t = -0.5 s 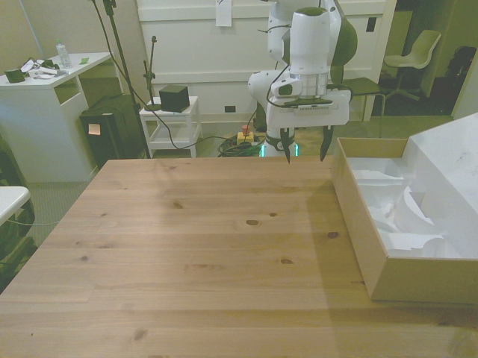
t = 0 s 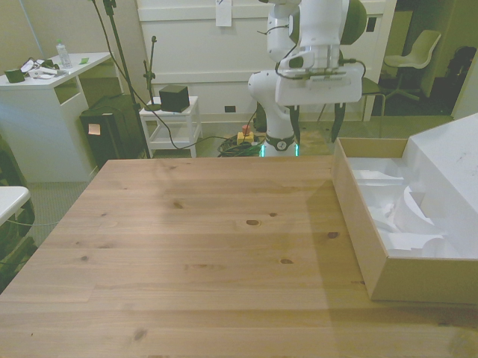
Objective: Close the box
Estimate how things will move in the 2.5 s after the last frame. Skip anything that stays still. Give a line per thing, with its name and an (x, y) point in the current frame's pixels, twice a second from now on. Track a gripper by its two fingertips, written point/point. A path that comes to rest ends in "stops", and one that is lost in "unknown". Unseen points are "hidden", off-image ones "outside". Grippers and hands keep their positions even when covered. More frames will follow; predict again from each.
cardboard shoe box with hinged lid: (412, 212) (412, 212) (412, 212) (412, 212) (412, 213) (412, 200)
gripper: (304, 146)/(335, 145) (365, 94)/(396, 89) (431, 58)/(452, 56) outside outside (468, 88)/outside

